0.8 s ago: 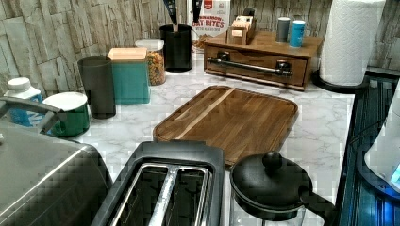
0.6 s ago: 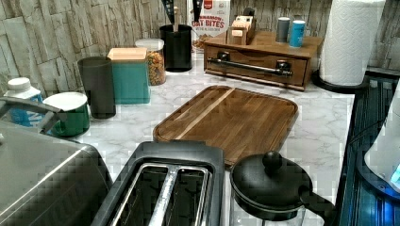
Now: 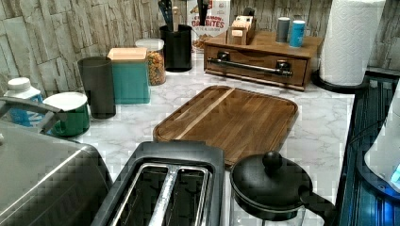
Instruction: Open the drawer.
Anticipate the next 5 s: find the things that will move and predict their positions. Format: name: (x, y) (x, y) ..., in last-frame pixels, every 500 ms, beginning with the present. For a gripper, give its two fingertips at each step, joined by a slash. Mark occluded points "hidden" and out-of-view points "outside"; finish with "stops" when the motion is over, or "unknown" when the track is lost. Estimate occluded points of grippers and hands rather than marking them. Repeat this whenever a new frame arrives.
wooden drawer with black pipe handle: (261, 59) (261, 59) (261, 59) (261, 59) (261, 59) (261, 59) (261, 59) (261, 59) (260, 60) (258, 62) (249, 70)
black robot gripper: (171, 31)/(202, 26) (198, 48)/(219, 40) (211, 45)/(227, 36) (222, 43)/(235, 33) (227, 52)/(240, 41) (233, 65)/(244, 53) (238, 79)/(248, 64) (238, 86)/(248, 71) (235, 88)/(246, 73) (231, 92)/(242, 76) (219, 102)/(232, 85)

